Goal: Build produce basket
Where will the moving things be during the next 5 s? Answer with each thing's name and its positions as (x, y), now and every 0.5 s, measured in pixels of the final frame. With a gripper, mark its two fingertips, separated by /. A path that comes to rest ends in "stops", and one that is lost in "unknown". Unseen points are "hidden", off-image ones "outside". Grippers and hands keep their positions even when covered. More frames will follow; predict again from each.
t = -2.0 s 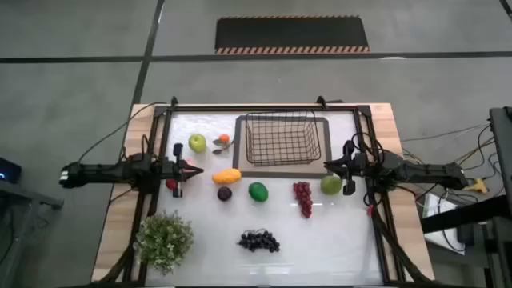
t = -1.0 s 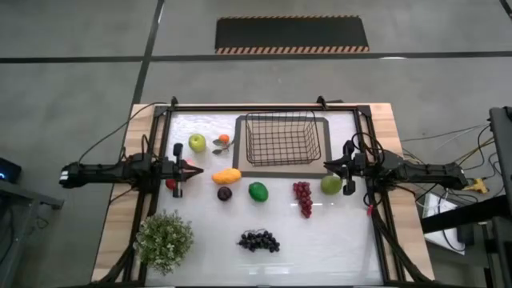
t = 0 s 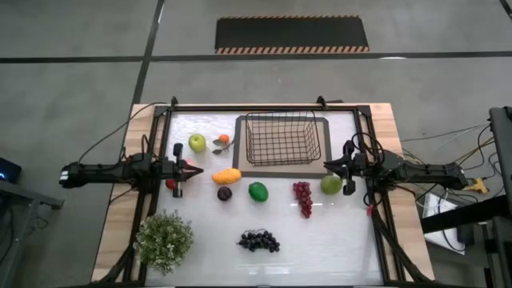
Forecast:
robot's left gripper: (205, 173)/(205, 173) (205, 173)/(205, 173) (195, 164)/(195, 164) (190, 147)/(190, 147) (212, 142)/(212, 142) (245, 154)/(245, 154) (226, 170)/(227, 171) (226, 171)/(229, 181) (227, 168)/(229, 177) (224, 167)/(228, 180) (223, 170)/(225, 181)
robot's right gripper: (322, 167)/(322, 166) (322, 166)/(322, 164) (323, 159)/(323, 158) (326, 150)/(326, 148) (331, 148)/(331, 146) (326, 153)/(326, 151) (321, 152)/(321, 151) stops

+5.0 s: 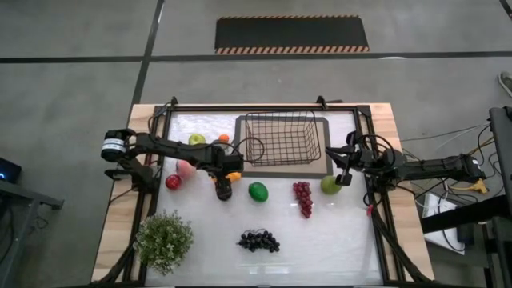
yellow mango: (226, 176) (226, 176) (233, 162) (265, 137) (277, 130) (276, 133) (277, 132) (279, 130) (279, 130) (275, 132) (271, 133)
robot's left gripper: (223, 170)/(225, 181) (223, 172)/(224, 179) (225, 155)/(227, 163) (264, 135)/(266, 144) (272, 121)/(274, 130) (270, 128)/(272, 137) (270, 132)/(273, 139) (267, 131)/(270, 138) (277, 129)/(280, 135) (266, 130)/(269, 137) (264, 132)/(266, 138)

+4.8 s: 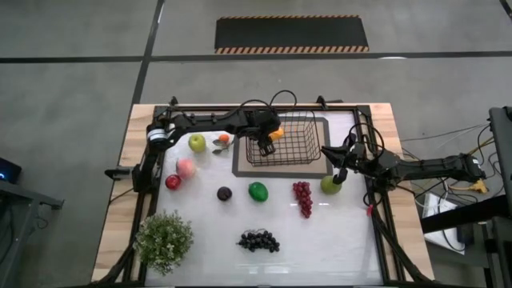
robot's left gripper: (264, 132)/(267, 139) (263, 131)/(266, 137) (264, 129)/(268, 138) (264, 129)/(267, 137) (263, 127)/(267, 137) (269, 122)/(273, 135) (279, 146)/(279, 163) (260, 152)/(262, 169) (239, 145)/(241, 163) (232, 146)/(235, 164) (228, 146)/(231, 163)
robot's right gripper: (318, 152)/(318, 150) (318, 152)/(318, 150) (318, 152)/(318, 150) (317, 152)/(318, 151) (317, 152)/(318, 151) (317, 154)/(317, 153) (315, 167)/(315, 166) (307, 193)/(307, 192) (288, 198)/(289, 196) (269, 206)/(270, 201) (256, 208)/(263, 190)

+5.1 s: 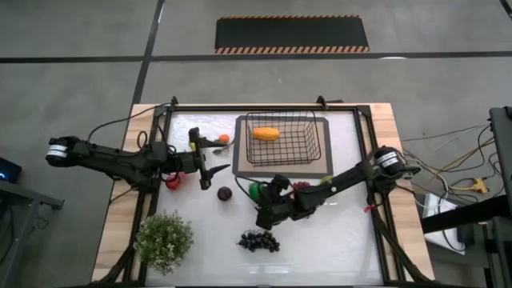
dark green lime: (258, 191) (258, 191) (259, 188) (263, 183) (273, 149) (292, 133) (296, 136) (296, 141) (296, 144) stops
robot's right gripper: (255, 206)/(263, 188) (254, 202)/(264, 185) (256, 200)/(263, 189) (261, 198)/(267, 185) (273, 152)/(280, 141) (292, 137)/(299, 127) (296, 142)/(301, 131) (295, 146)/(299, 135) (294, 148)/(298, 137) (293, 149)/(299, 134) (293, 145)/(299, 130)

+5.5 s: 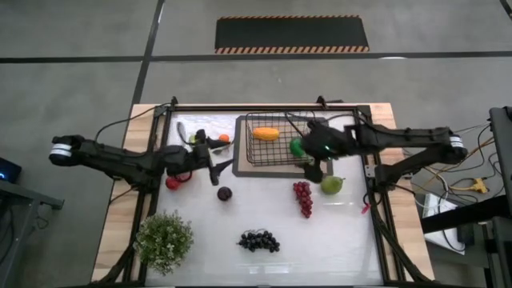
small orange with leaves: (223, 142) (223, 142) (223, 142) (223, 142) (223, 142) (223, 142) (223, 140) (226, 130) (241, 120) (264, 124) (278, 126)
robot's left gripper: (231, 143)/(236, 158) (219, 140)/(225, 153) (224, 133)/(227, 146) (225, 131)/(228, 143) (224, 131)/(227, 141) (224, 133)/(226, 140) (224, 135)/(226, 138) (224, 121)/(226, 125) (238, 112)/(240, 115) (263, 117)/(265, 120) (275, 119)/(277, 122)
robot's right gripper: (296, 166)/(299, 148) (299, 182)/(300, 164) (302, 190)/(302, 172) (302, 192)/(302, 174) (302, 192)/(303, 175) (302, 192)/(302, 175) (302, 192)/(302, 175) (302, 192)/(302, 175) (302, 193)/(303, 175) (303, 192)/(304, 174) (308, 189)/(307, 171)

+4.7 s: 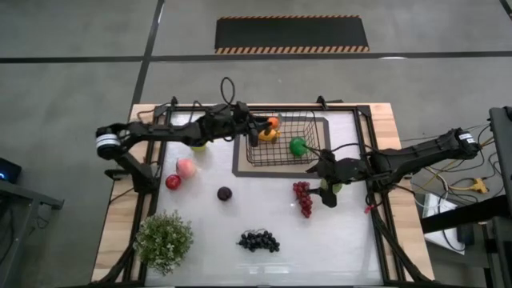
small orange with leaves: (273, 126) (281, 126) (286, 130) (284, 131) (284, 133) (283, 137) stops
robot's left gripper: (270, 119)/(271, 122) (278, 120)/(280, 122) (282, 124)/(285, 126) (281, 123)/(284, 125) (279, 122)/(286, 126) (286, 128)/(290, 136) (246, 128)/(251, 137) (197, 126)/(204, 133) (194, 133)/(203, 141) (191, 135)/(203, 145) (188, 134)/(201, 143)

